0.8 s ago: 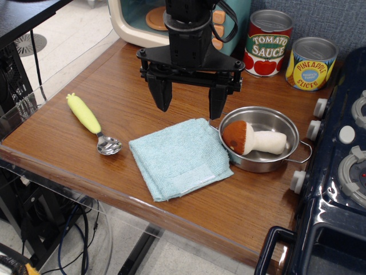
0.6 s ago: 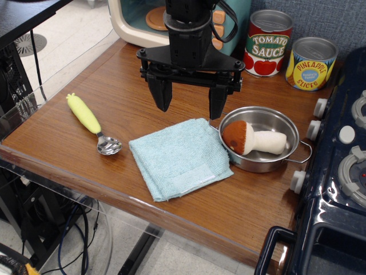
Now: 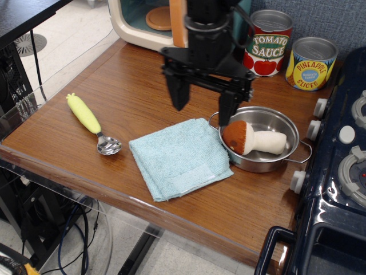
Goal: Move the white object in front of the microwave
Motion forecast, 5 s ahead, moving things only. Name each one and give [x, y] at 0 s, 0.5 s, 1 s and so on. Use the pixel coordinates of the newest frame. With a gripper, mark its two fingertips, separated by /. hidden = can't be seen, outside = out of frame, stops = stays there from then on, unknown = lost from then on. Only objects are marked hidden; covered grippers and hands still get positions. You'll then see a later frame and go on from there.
white and brown plush mushroom: [252, 139] [252, 139] [254, 139] [258, 139] [247, 118] [223, 65] [194, 56] [163, 58] [133, 60] [132, 66] [132, 73]
black robot gripper: [180, 109]/[224, 124] [209, 119]/[243, 137] [228, 127]/[254, 146] [232, 133]/[251, 149] [221, 113]/[239, 127] [196, 61]/[213, 74] [169, 53]/[185, 64] [141, 57]/[157, 66] [114, 60]/[128, 68] [107, 50]/[127, 60] [100, 30]/[123, 43]

